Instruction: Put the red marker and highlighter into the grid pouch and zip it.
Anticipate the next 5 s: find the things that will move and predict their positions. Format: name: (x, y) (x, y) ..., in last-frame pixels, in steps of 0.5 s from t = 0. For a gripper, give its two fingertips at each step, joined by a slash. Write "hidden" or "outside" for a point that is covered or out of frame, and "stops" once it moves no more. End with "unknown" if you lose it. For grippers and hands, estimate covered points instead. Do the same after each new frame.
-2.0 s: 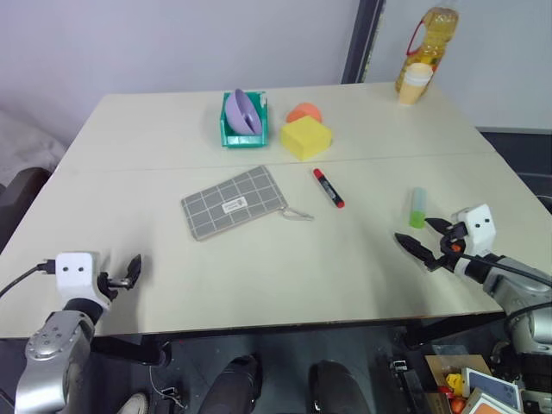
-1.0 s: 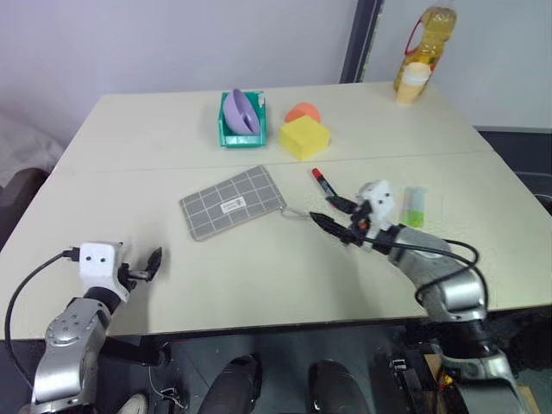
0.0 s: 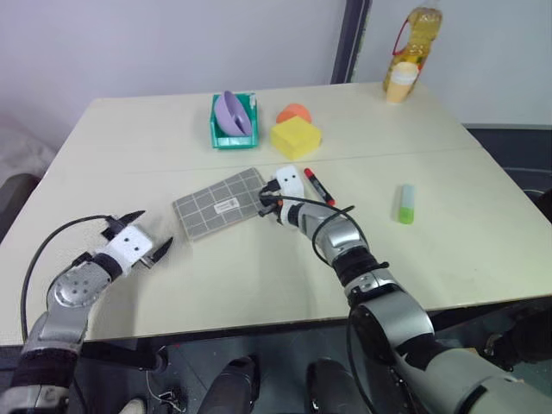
gray grid pouch: (226, 204) (226, 204) (223, 198) (231, 198) (251, 201) (256, 200) (261, 197) (256, 194) (249, 190) (261, 185) (266, 184)
left gripper: (172, 236)/(145, 210) (204, 232)/(190, 196) (204, 220)/(208, 210) (216, 221)/(214, 216) (235, 226)/(232, 222) (243, 225)/(240, 222) (247, 223)/(243, 220) (243, 218)/(238, 215) (240, 216)/(235, 213) (243, 208)/(239, 206) (246, 207)/(242, 204)
right gripper: (260, 199)/(262, 193) (260, 199)/(263, 193) (260, 199)/(263, 193) (290, 205)/(314, 190) (290, 210)/(298, 205) (265, 218)/(269, 216) (243, 240)/(250, 232) (287, 221)/(306, 198) (318, 202)/(331, 187) (331, 204)/(339, 193) (336, 206)/(342, 196)

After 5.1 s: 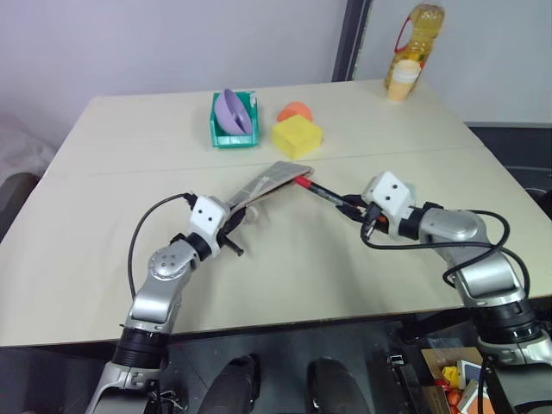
gray grid pouch: (267, 185) (276, 197) (289, 208) (282, 197) (274, 190) (274, 189) (282, 187) (287, 184) (290, 182) (294, 179) (305, 165)
red and black marker: (323, 192) (312, 206) (289, 216) (297, 205) hidden hidden (300, 187) (301, 186) hidden hidden hidden
green highlighter: (408, 204) (408, 204) (410, 204) hidden (405, 203) (368, 188) (336, 199) (321, 199) (316, 189) (311, 178) (321, 149)
left gripper: (247, 207)/(242, 204) (254, 219)/(248, 215) (265, 229)/(260, 223) (261, 218)/(256, 214) (259, 211)/(254, 207) (258, 209)/(252, 205) (260, 207)/(255, 204) (264, 205)/(259, 202) (267, 201)/(262, 198) (269, 197)/(265, 193) (281, 184)/(277, 180)
right gripper: (336, 206)/(342, 196) (323, 216)/(328, 206) (293, 219)/(296, 212) (358, 209)/(380, 186) (391, 210)/(412, 200) (371, 202)/(382, 193) (339, 212)/(350, 199) (325, 214)/(335, 196) (319, 213)/(332, 186) (313, 213)/(330, 176) (298, 217)/(315, 188)

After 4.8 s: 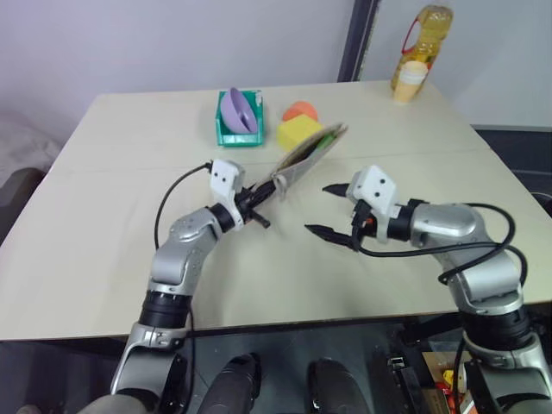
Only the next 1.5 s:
gray grid pouch: (302, 164) (309, 167) (307, 170) (295, 175)
green highlighter: (316, 149) (328, 150) (329, 152) hidden
right gripper: (304, 225)/(322, 189) (289, 204)/(306, 187) (309, 184)/(314, 181) (373, 152)/(376, 148)

